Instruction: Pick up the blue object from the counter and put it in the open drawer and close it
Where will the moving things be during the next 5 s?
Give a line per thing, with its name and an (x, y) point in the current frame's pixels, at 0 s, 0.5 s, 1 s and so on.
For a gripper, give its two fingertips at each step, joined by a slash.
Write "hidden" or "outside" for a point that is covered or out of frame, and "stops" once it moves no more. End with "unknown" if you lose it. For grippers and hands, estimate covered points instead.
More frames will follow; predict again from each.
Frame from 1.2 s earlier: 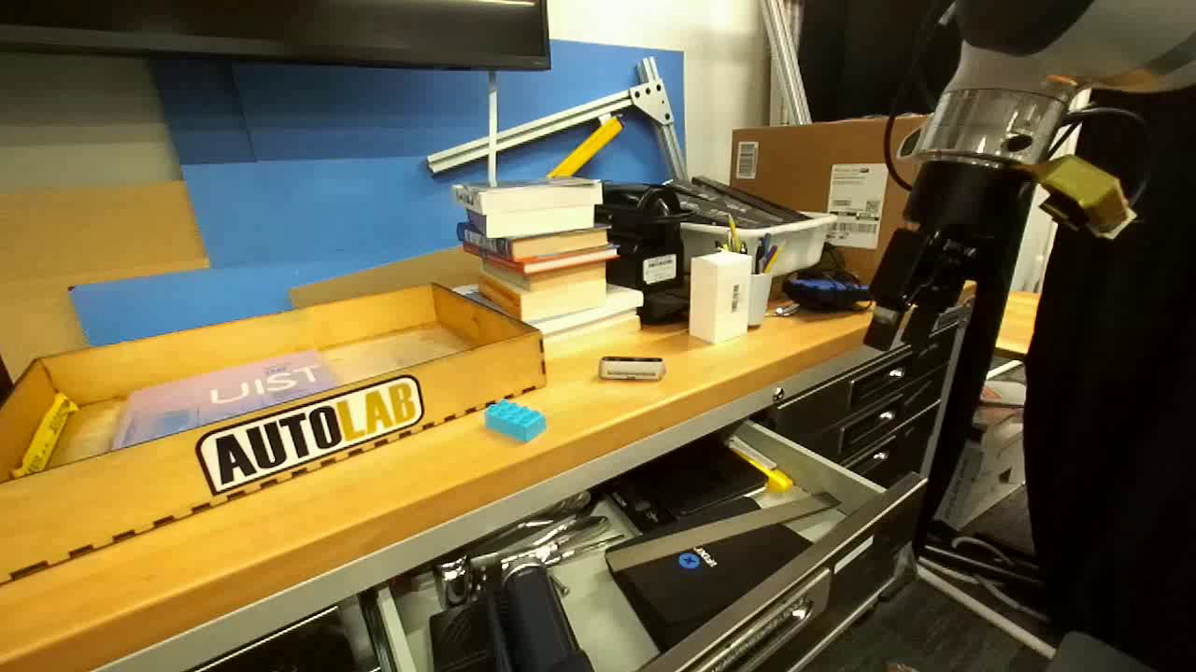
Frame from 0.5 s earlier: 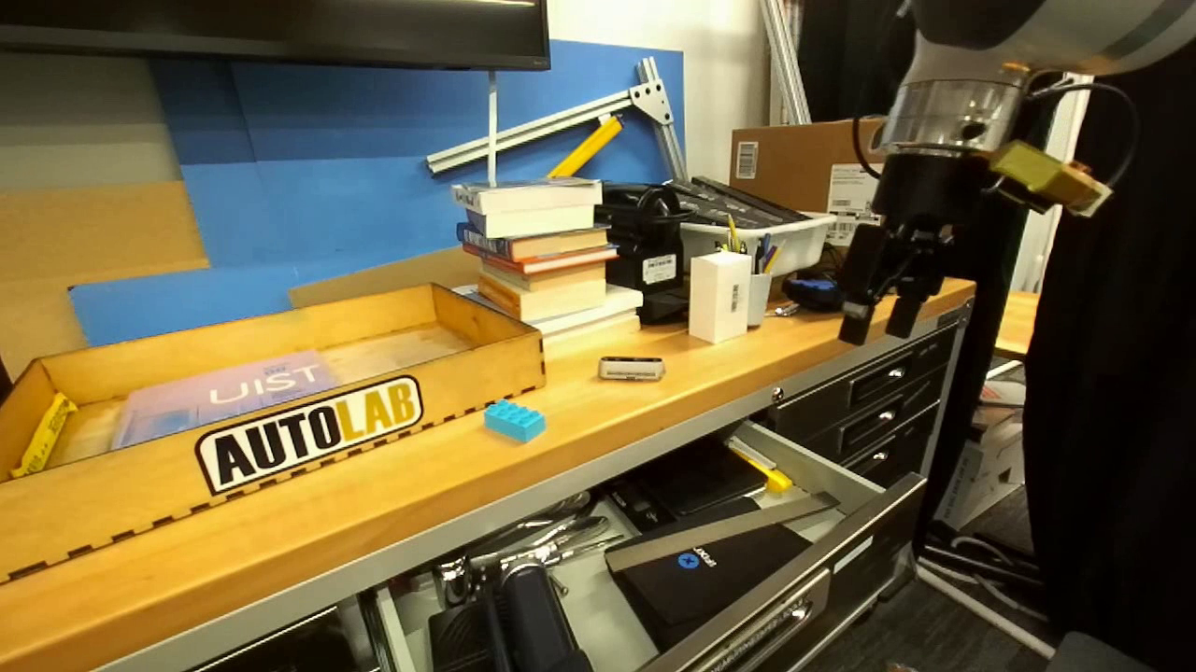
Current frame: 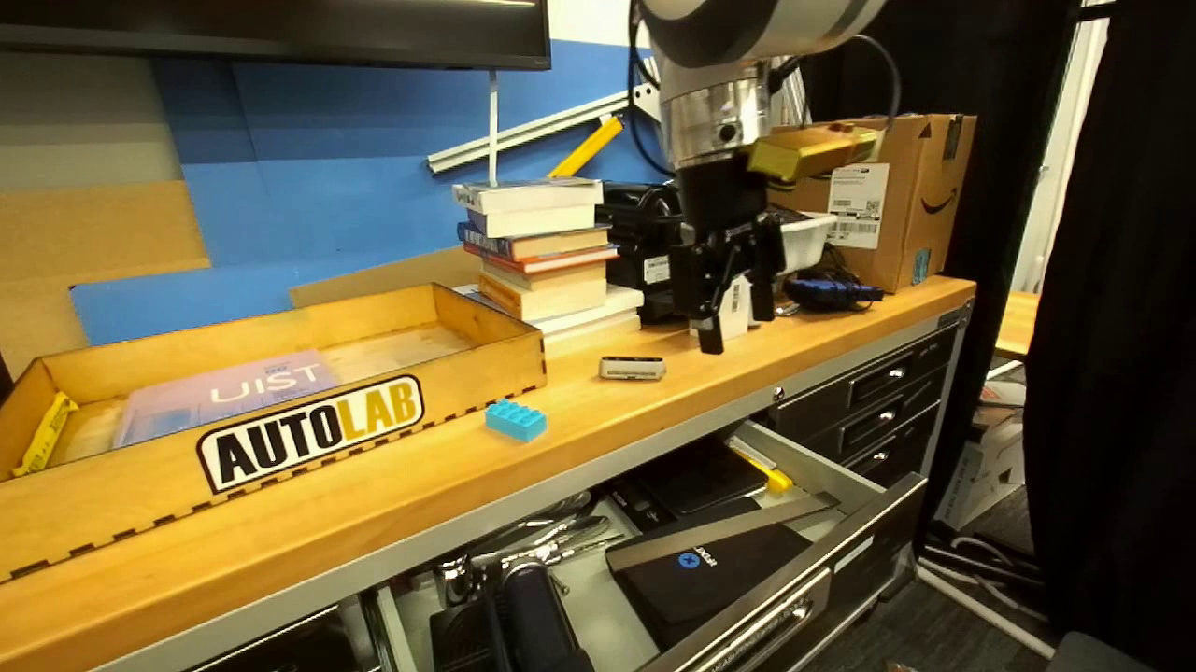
blue toy brick: (516, 420) (516, 420) (516, 420) (516, 420) (524, 416) (579, 411) (654, 439) (693, 506) (695, 538) stops
gripper: (763, 322)/(717, 352) (660, 342)/(621, 377) (593, 377)/(546, 413) (561, 394)/(502, 430) (548, 413)/(510, 434) (580, 406)/(559, 420) (688, 427)/(673, 443) (709, 495)/(689, 517) (781, 509)/(737, 557) (877, 531)/(823, 583) (862, 587)/(807, 642)

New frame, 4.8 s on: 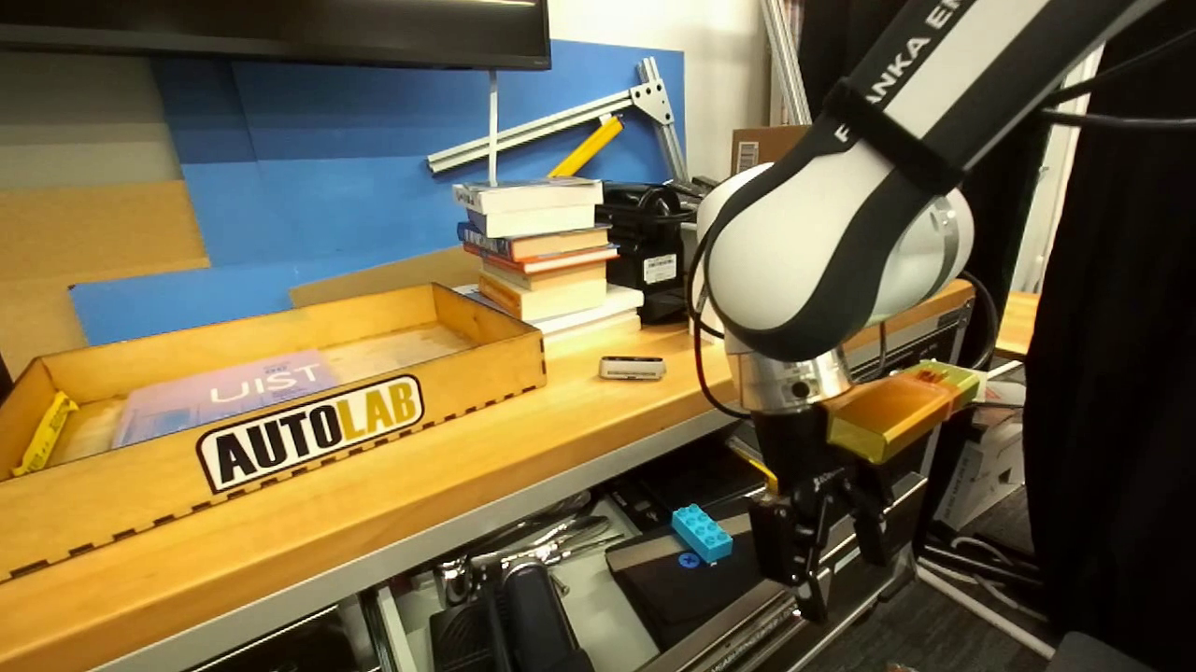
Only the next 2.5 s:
blue toy brick: (701, 532) (699, 530) (668, 506) hidden hidden hidden
black-fronted metal tool drawer: (663, 567) (660, 566) (609, 564) (588, 559) (573, 554) (564, 551)
gripper: (875, 564)/(820, 618) (842, 607)/(784, 661) (799, 575)/(731, 616) (753, 526)/(681, 555) (729, 487)/(658, 511) (731, 445)/(657, 467)

